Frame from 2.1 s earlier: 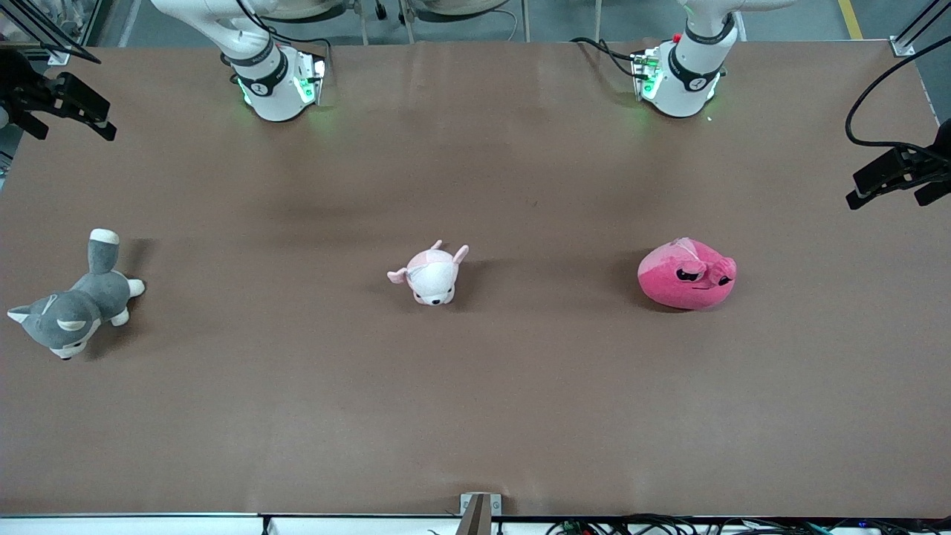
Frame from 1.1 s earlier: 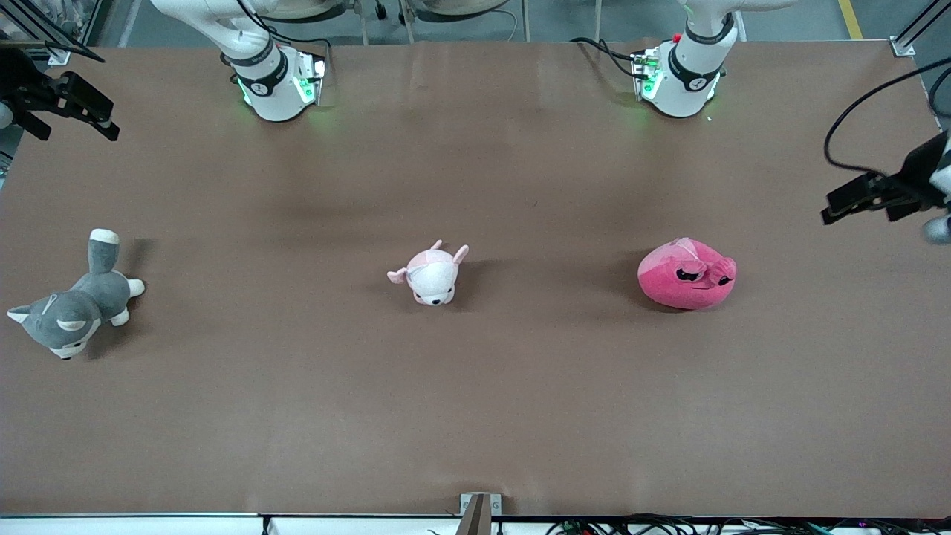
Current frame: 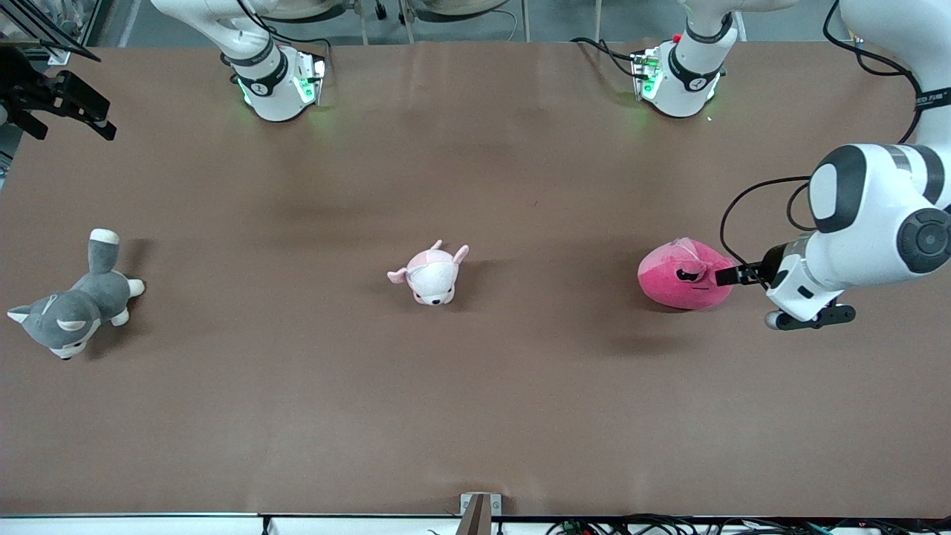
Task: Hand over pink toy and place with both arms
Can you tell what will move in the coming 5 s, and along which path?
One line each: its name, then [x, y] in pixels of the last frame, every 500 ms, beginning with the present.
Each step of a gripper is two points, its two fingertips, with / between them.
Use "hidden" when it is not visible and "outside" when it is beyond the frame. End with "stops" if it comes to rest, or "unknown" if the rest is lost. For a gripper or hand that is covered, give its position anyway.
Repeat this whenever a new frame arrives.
bright pink plush toy: [687, 275] [687, 275] [687, 275] [660, 269] [621, 261] [581, 252] [506, 231] [447, 215] [446, 214] [454, 214] [443, 218]
robot's left gripper: [720, 280]/[764, 274] [708, 280]/[747, 274] [713, 276]/[732, 273] [718, 270]/[722, 269] [695, 262]/[700, 261] [612, 231]/[618, 230] [504, 197]/[510, 196] [449, 186]/[455, 186] stops
robot's right gripper: [47, 134]/[111, 135] [47, 134]/[111, 135] [47, 134]/[111, 135] [43, 137]/[107, 138] [68, 184]/[127, 186] [109, 206]/[159, 219] [257, 167]/[286, 205] [360, 145]/[381, 189] [387, 153]/[405, 194] [412, 176]/[419, 192] [415, 183]/[417, 187]

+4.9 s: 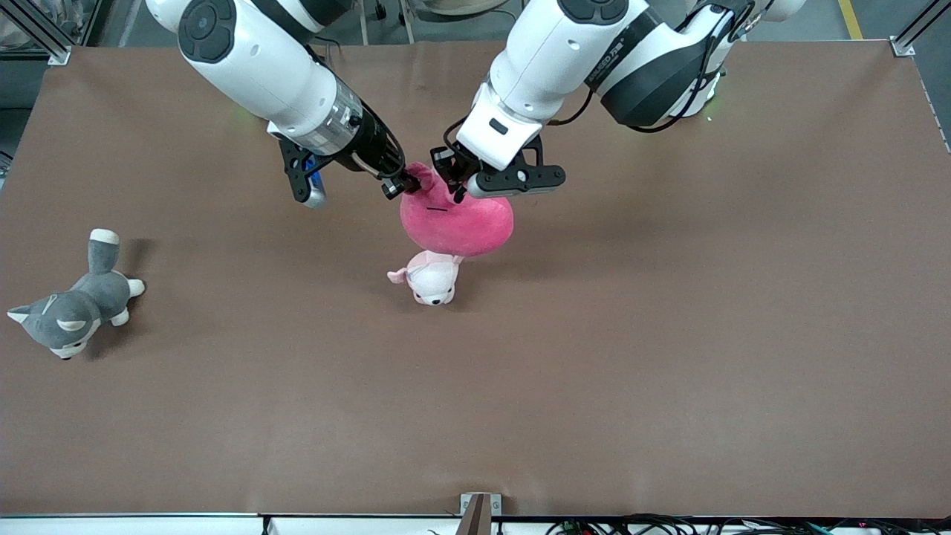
bright pink plush toy: [456, 215] [403, 224] [349, 233] [303, 241] [278, 250] [266, 257] stops
robot's left gripper: [449, 188]/[455, 187] [439, 188]/[465, 187] [468, 197]/[523, 193] [612, 183]/[674, 179] [744, 169]/[808, 162] [808, 174]/[872, 169] [810, 174]/[873, 170] [823, 180]/[886, 176] stops
robot's right gripper: [415, 183]/[417, 187] [406, 188]/[408, 192] [323, 211]/[325, 215] [268, 226]/[270, 229] [244, 234]/[246, 236] [215, 232]/[236, 250] [138, 243]/[184, 250] [74, 233]/[131, 234] [50, 221]/[110, 223] [45, 190]/[106, 192] [32, 151]/[95, 153]

